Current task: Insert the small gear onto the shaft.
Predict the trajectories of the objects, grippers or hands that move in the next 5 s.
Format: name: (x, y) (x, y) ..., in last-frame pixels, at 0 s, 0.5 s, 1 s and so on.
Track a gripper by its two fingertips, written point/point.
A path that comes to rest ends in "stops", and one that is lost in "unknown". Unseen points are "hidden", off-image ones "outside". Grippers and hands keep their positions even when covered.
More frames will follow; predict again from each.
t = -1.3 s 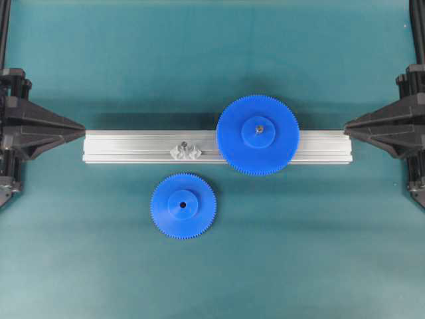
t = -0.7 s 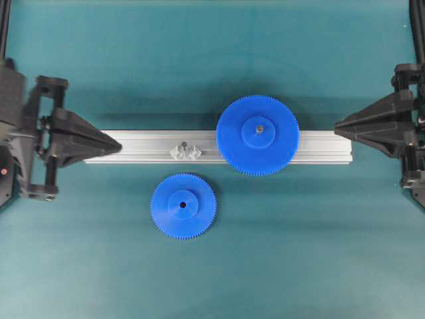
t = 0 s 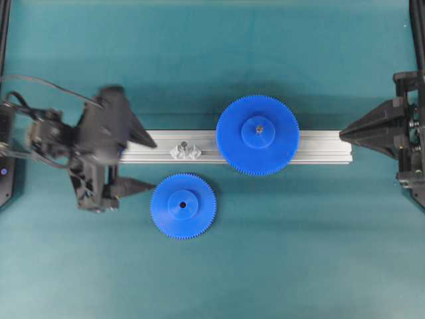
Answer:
small blue gear: (183, 206) (183, 206) (183, 206) (183, 206) (183, 206) (183, 206) (183, 206) (183, 206) (183, 200) (181, 193) (182, 182)
robot's left gripper: (161, 142)/(159, 191) (180, 166)/(177, 212) (187, 179)/(183, 223) (195, 187)/(191, 229) (194, 187)/(190, 230) (195, 183)/(192, 224) (196, 184)/(193, 225) (197, 185)/(194, 225) (197, 188)/(195, 222) (195, 184)/(193, 219) (196, 163)/(191, 201)
robot's right gripper: (337, 141)/(337, 131) (338, 134)/(338, 120) (338, 136)/(339, 118) (345, 135)/(345, 116) (348, 135)/(348, 116) (348, 135)/(349, 116) (348, 135)/(349, 116) (349, 137)/(350, 118) (351, 137)/(351, 117) (354, 137)/(354, 118) (356, 135)/(357, 116)

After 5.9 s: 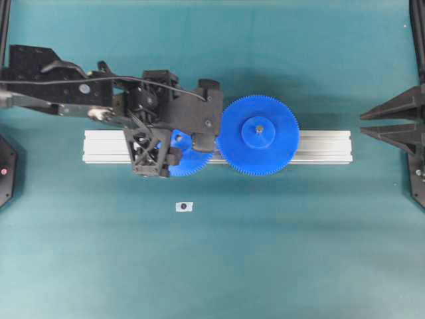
robot's left gripper: (193, 121)/(189, 159) (196, 127)/(193, 163) (199, 125)/(195, 161) (197, 123)/(194, 159) (196, 123)/(195, 158) (199, 124)/(199, 159) (206, 120)/(206, 160) (201, 119)/(202, 161) (186, 109)/(187, 154) (165, 106)/(167, 152) (151, 110)/(154, 154)

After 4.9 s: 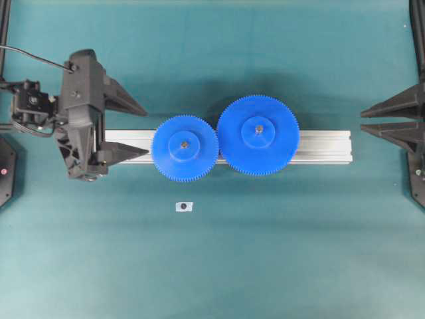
robot's left gripper: (150, 108)/(152, 153) (169, 124)/(172, 164) (180, 132)/(185, 169) (188, 113)/(192, 155) (159, 91)/(162, 139) (148, 95)/(150, 143) (127, 99)/(129, 145) (121, 104)/(122, 150) (119, 106)/(119, 152) (119, 108)/(119, 154) (120, 113)/(119, 159)

